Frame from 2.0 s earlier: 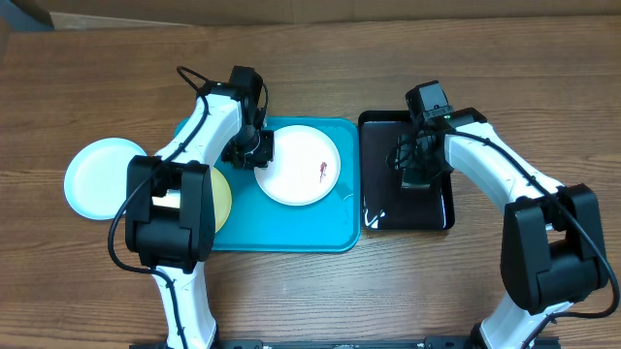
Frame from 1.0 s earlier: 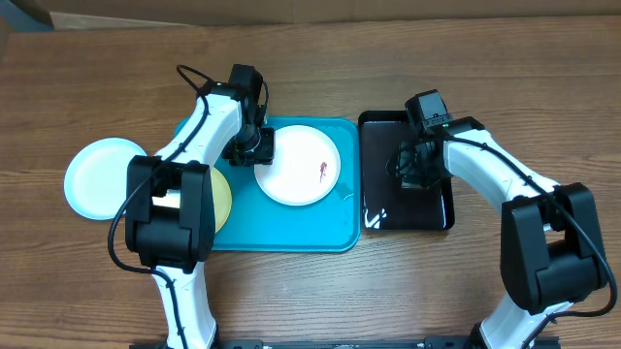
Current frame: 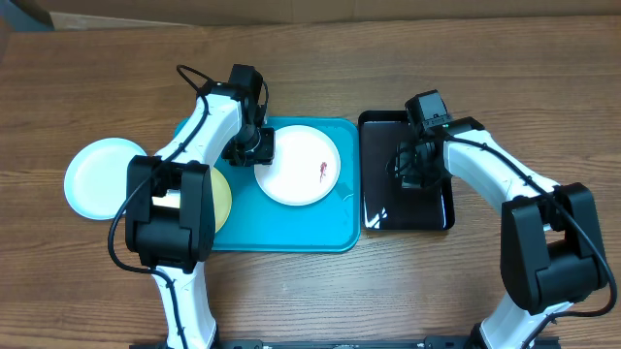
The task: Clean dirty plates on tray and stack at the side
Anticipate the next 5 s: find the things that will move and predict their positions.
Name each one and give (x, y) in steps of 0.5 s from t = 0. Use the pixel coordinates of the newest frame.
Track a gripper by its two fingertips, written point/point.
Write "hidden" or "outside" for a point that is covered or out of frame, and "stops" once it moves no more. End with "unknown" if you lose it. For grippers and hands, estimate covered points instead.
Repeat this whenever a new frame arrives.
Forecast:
green sponge: (414, 170) (414, 172) (414, 171) (414, 171) (405, 173) (396, 171) (398, 170) (405, 163) (413, 163) stops
robot's left gripper: (250, 164)/(267, 163) (250, 164)/(267, 163) (250, 164)/(267, 163) (250, 164)/(267, 164) (250, 158)/(268, 157) (257, 160)/(258, 159) (256, 164)/(257, 164) (256, 169)/(256, 169) (256, 166)/(257, 166) (260, 177)/(260, 177) (260, 177)/(260, 177)
robot's right gripper: (403, 167)/(429, 169) (404, 173)/(429, 174) (404, 169)/(429, 170) (410, 167)/(421, 168) (404, 171)/(404, 171) (396, 168)/(396, 168) (398, 169)/(398, 169) (409, 158)/(409, 158) (415, 161)/(415, 161) (416, 163)/(416, 163) (411, 157)/(411, 157)

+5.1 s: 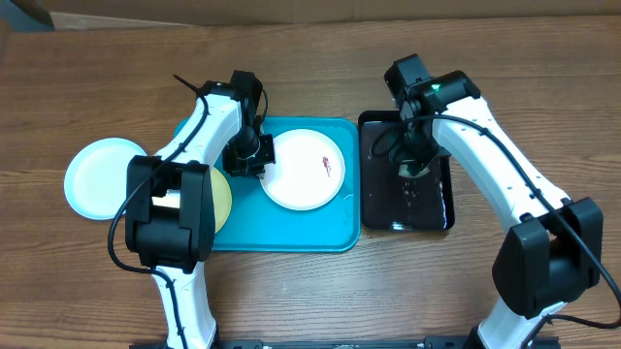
green sponge: (413, 162) (372, 149) (323, 157) (318, 162) (318, 166) (319, 167) (310, 170) (338, 155) (400, 155) (406, 171) (406, 171)
robot's right gripper: (413, 157)/(413, 157) (366, 148)/(366, 148) (320, 151)/(320, 151) (332, 160)/(332, 160) (336, 165)/(336, 165) (333, 168)/(334, 168) (305, 175)/(305, 175) (343, 137)/(343, 137) (404, 158)/(404, 158) (394, 171)/(423, 171) (461, 116)/(499, 129)

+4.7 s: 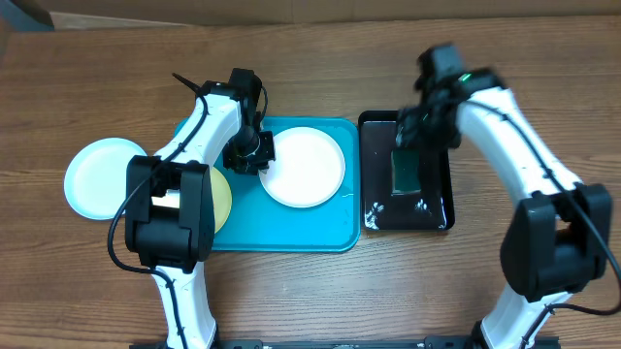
white plate: (302, 168) (305, 167) (306, 169) (299, 142) (322, 121) (373, 141) (408, 145) (411, 152) (415, 159) (342, 124) (162, 124)
robot's left gripper: (257, 173)/(265, 171) (264, 174)/(271, 173) (266, 177)/(266, 177) (252, 139)/(252, 139) (279, 111)/(280, 111) (334, 125)/(334, 125) (364, 129)/(364, 129) (391, 134)/(391, 134) (394, 140)/(394, 140) (298, 120)/(298, 120) (110, 147)/(110, 146)
robot's right gripper: (403, 135)/(435, 138) (486, 121)/(530, 142) (492, 119)/(535, 141) stops

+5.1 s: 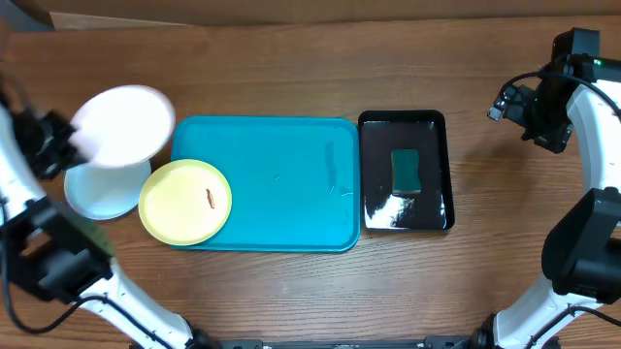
white plate: (122, 126) (60, 177) (78, 177) (96, 177) (107, 177) stops
yellow plate: (185, 202) (185, 202) (186, 202) (186, 202) (186, 203) (186, 203) (186, 203) (191, 198) (213, 189) (282, 176) (284, 175)
robot's left gripper: (81, 166)/(82, 166) (31, 210)/(31, 210) (62, 206)/(76, 190) (83, 211)/(100, 193) (130, 221)/(148, 207) (142, 232)/(156, 220) (147, 234)/(159, 224) (149, 232)/(158, 224) (184, 218)/(185, 217) (241, 194)/(252, 189) (230, 153)/(247, 151)

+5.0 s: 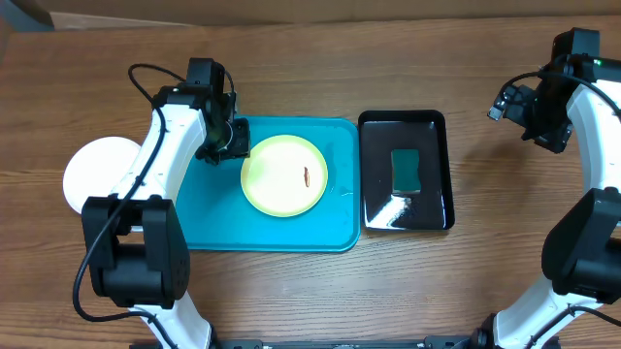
green sponge: (406, 171) (406, 171) (406, 171) (406, 171) (406, 172) (407, 174) (406, 174) (405, 169) (409, 163) (412, 160) (417, 156)
robot's left gripper: (230, 153)/(247, 151) (237, 167)/(250, 166) (242, 174)/(249, 173) (242, 180)/(250, 179) (242, 181)/(251, 179) (241, 181)/(251, 180) (241, 182)/(251, 180) (240, 182)/(252, 180) (246, 181)/(247, 181) stops
robot's right gripper: (492, 119)/(535, 141) (492, 119)/(535, 141) (480, 106)/(518, 129) (415, 138)/(454, 145) (395, 167)/(431, 165) (393, 172)/(422, 171) (398, 177)/(414, 176) (407, 171)/(407, 171) (411, 158)/(411, 158) (414, 158)/(414, 158) (421, 155)/(421, 155)

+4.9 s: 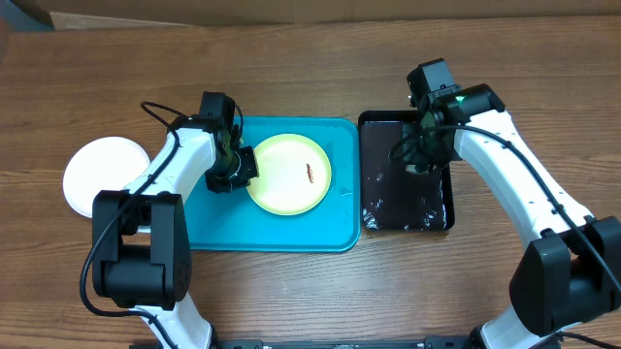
green sponge: (417, 156) (418, 156) (413, 156) (413, 158) (360, 146) (321, 158) (317, 168) (322, 168) (335, 161) (364, 148) (392, 135)
robot's right gripper: (421, 155)/(421, 155) (422, 154)/(422, 154) (415, 156)/(415, 156) (417, 158)/(417, 158) (363, 145)/(363, 145) (321, 157)/(321, 157) (330, 165)/(330, 165) (331, 170)/(331, 170) (325, 171)/(325, 171) (288, 182)/(288, 182) (385, 128)/(385, 128)

